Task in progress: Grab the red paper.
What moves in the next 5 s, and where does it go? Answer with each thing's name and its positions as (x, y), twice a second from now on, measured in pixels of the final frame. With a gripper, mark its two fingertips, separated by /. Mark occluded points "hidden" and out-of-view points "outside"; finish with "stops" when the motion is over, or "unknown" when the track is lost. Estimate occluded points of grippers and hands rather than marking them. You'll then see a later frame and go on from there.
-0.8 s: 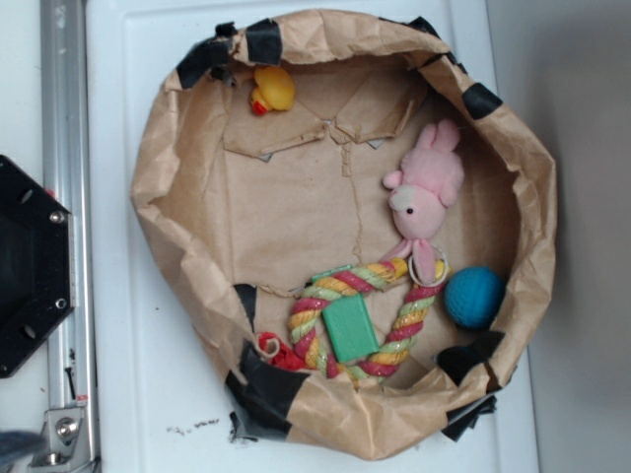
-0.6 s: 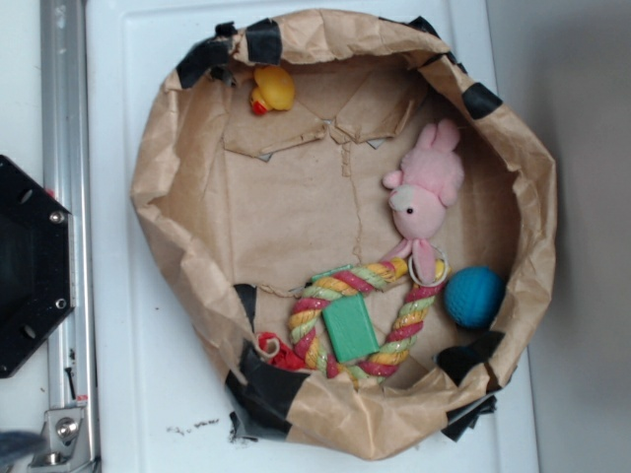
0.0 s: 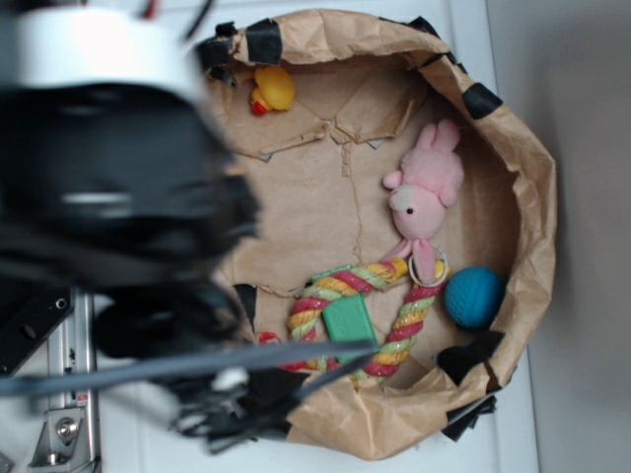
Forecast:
crumpled red paper: (281, 355) (281, 355) (281, 355) (281, 355) (281, 355) (281, 355) (289, 364) (294, 370) (287, 365) (285, 359) (286, 359)
robot's right gripper: (134, 224)/(176, 354) (251, 279)/(343, 334) (252, 280)/(345, 333) (310, 263)/(410, 310) (307, 258)/(401, 303) (220, 311)/(299, 366) (245, 371)/(311, 434) (277, 402)/(336, 465) (266, 401)/(306, 441) (327, 326)/(350, 349) (358, 263)/(383, 290)

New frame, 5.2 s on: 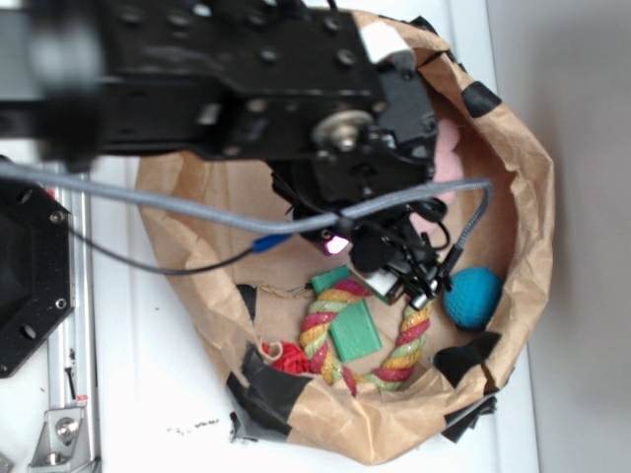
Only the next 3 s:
crumpled red paper: (286, 359) (286, 359) (286, 362) (286, 367) (284, 369) (298, 345) (324, 297)
multicolored rope toy: (369, 326) (369, 326) (371, 327) (373, 328) (373, 329) (387, 315) (406, 290)
pink plush bunny: (422, 192) (422, 192) (422, 192) (422, 192) (422, 192) (438, 186) (455, 179)
robot's right gripper: (341, 259)/(381, 296) (285, 309)/(360, 363) (244, 370)/(313, 432) (254, 404)/(315, 464) (253, 410)/(301, 453) (290, 367)/(328, 409) (358, 284)/(387, 322)

